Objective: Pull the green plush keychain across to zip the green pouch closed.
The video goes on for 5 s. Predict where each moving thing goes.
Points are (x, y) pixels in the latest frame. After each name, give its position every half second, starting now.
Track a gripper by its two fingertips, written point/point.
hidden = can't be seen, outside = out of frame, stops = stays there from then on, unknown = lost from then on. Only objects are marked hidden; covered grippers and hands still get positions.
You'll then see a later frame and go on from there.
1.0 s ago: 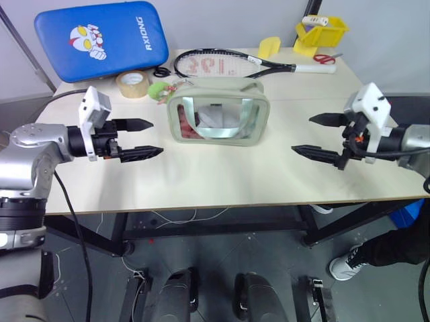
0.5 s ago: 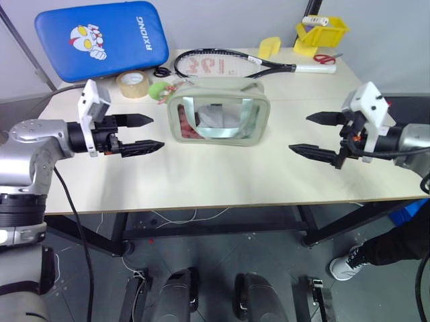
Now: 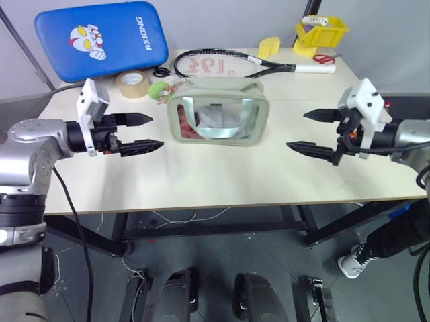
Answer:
green zippered pouch: (218, 111) (218, 111) (218, 111) (217, 134) (216, 140) (213, 140) (214, 139) stops
green plush keychain: (161, 91) (161, 91) (161, 91) (157, 105) (155, 117) (153, 119) (154, 118) (153, 116) (165, 112) (198, 105) (206, 102)
left gripper: (153, 119)/(164, 143) (155, 97)/(167, 121) (149, 92)/(163, 117) (151, 93)/(165, 117) (157, 97)/(169, 121) (146, 108)/(159, 131) (137, 109)/(151, 125) (145, 109)/(155, 120) (157, 106)/(161, 112) (180, 91)/(192, 106) (169, 107)/(175, 131)
right gripper: (303, 115)/(286, 144) (247, 66)/(232, 99) (219, 89)/(215, 104) (224, 107)/(218, 118) (222, 104)/(218, 138) (259, 125)/(255, 140) (258, 129)/(255, 133) (256, 129)/(254, 132) stops

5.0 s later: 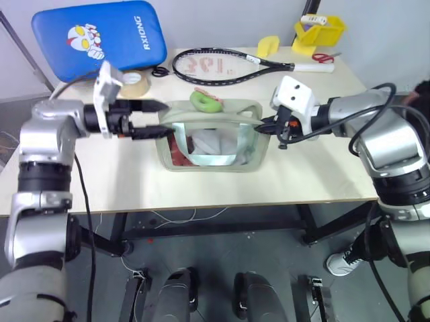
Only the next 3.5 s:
green zippered pouch: (213, 135) (214, 136) (216, 137) (216, 138) (220, 139) (219, 143) (219, 141) (219, 138)
green plush keychain: (206, 102) (206, 105) (208, 105) (227, 97) (297, 122) (283, 160) (277, 157) (269, 156)
left gripper: (169, 107)/(175, 131) (170, 129)/(172, 133) (172, 128)/(174, 131) (173, 128)/(175, 131) (173, 130)/(175, 133) (172, 132)/(174, 135) (168, 129)/(174, 139) (163, 123)/(176, 146)
right gripper: (255, 127)/(253, 129) (256, 127)/(254, 130) (212, 88)/(200, 121) (225, 95)/(222, 98) (301, 122)/(299, 125) (287, 153)/(282, 158) (303, 132)/(289, 143) (317, 115)/(294, 131)

